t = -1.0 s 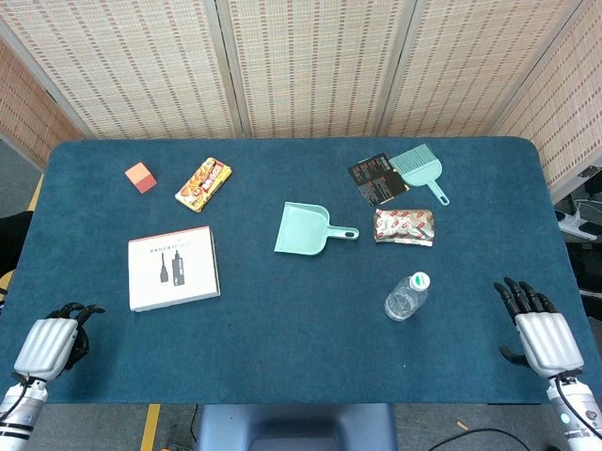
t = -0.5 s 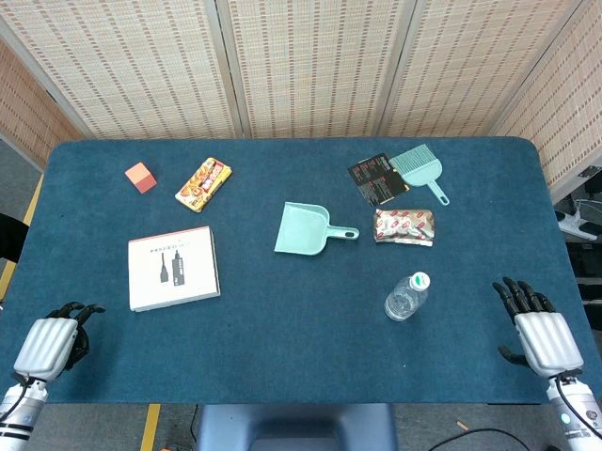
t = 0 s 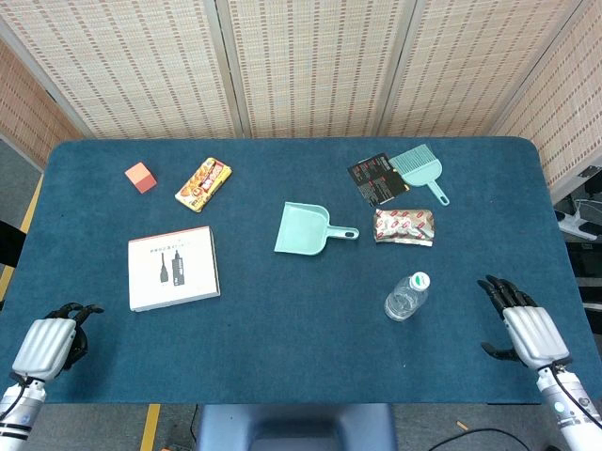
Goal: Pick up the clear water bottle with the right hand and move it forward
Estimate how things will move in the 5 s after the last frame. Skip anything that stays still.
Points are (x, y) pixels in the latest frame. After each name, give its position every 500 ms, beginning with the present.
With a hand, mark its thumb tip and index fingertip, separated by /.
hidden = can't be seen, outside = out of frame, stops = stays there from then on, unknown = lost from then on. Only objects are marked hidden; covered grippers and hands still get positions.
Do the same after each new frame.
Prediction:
clear water bottle: (406, 297) (406, 297) (404, 296) (418, 287) (428, 266) (401, 287) (420, 276) (431, 271) (424, 276) (420, 278) (435, 268)
right hand: (482, 344)/(477, 281) (433, 326)/(430, 263) (399, 318)/(392, 262) (408, 297)/(409, 271) (424, 281)/(420, 246) (400, 291)/(397, 267) (414, 285)/(412, 258) (423, 283)/(420, 255) (413, 286)/(414, 261) (407, 287)/(411, 263) (420, 278)/(425, 254)

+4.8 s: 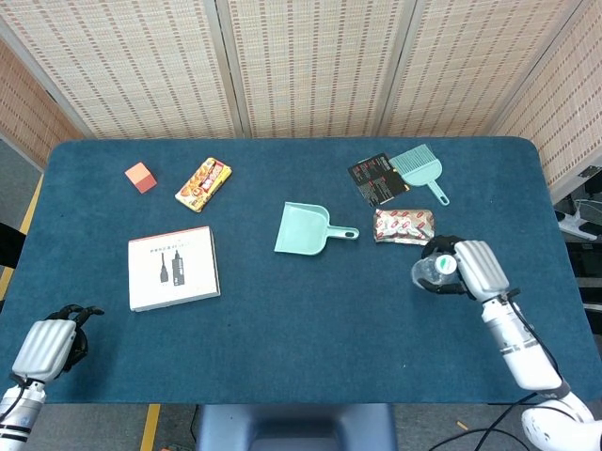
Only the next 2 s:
clear water bottle: (433, 270) (437, 266) (454, 272) stops
right hand: (419, 280)/(422, 256) (422, 274)/(429, 251) (442, 276)/(447, 256) (455, 287)/(458, 244) (465, 296)/(467, 234)

